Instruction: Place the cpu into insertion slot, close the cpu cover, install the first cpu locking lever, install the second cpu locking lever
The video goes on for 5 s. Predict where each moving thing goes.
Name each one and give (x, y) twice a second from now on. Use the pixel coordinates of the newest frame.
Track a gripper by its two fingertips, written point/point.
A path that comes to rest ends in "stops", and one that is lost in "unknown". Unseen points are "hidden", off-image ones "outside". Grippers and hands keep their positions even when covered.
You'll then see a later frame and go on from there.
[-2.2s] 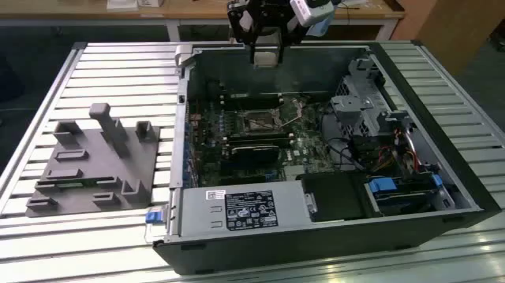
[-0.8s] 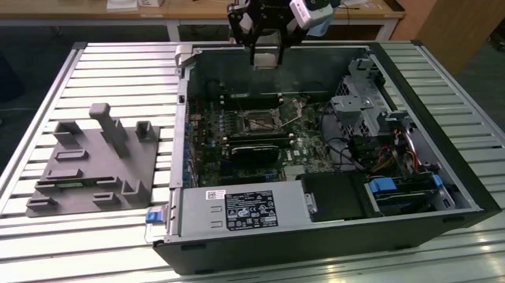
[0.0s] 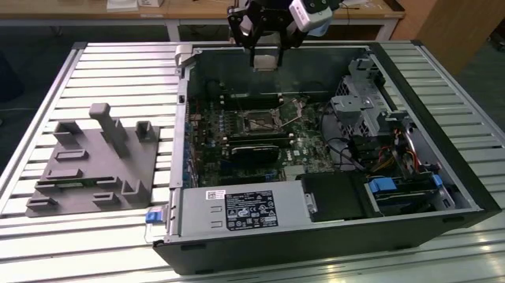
square silver CPU: (265, 62) (265, 64) (265, 65) (264, 67) (264, 68) (264, 70) (264, 71) stops
gripper: (275, 70)/(253, 70) (275, 71)/(253, 71) (275, 72)/(253, 72) (275, 74)/(253, 74) (275, 75)/(253, 75) (274, 77)/(253, 77) (274, 78)/(252, 78) (274, 79)/(252, 79) stops

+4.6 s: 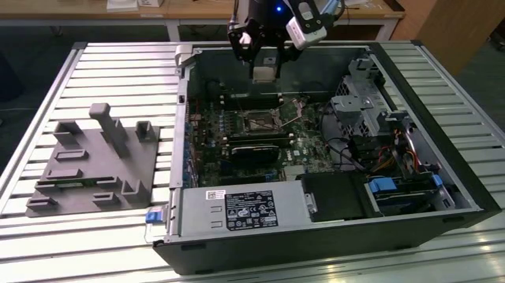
square silver CPU: (264, 74) (264, 75) (264, 77) (263, 77) (263, 78) (263, 78) (263, 80) (263, 82) (262, 85) (262, 88) (262, 91)
gripper: (274, 81)/(252, 81) (274, 82)/(252, 82) (273, 83)/(252, 83) (273, 84)/(252, 84) (273, 85)/(252, 85) (273, 85)/(252, 85) (273, 86)/(252, 86) (273, 87)/(252, 88) (272, 90)/(252, 91) (272, 94)/(251, 94) (271, 97)/(251, 97)

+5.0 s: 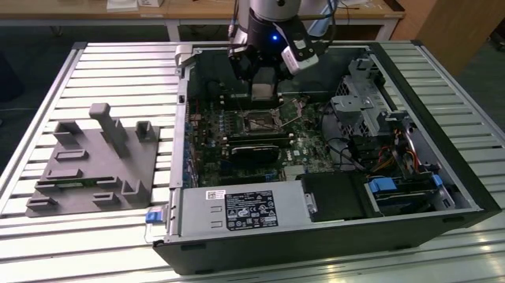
square silver CPU: (262, 91) (261, 94) (261, 97) (261, 99) (261, 102) (260, 105) stops
gripper: (271, 97)/(251, 97) (271, 99)/(251, 99) (270, 102)/(251, 102) (270, 104)/(250, 104) (269, 106)/(250, 107) (269, 109)/(250, 110) stops

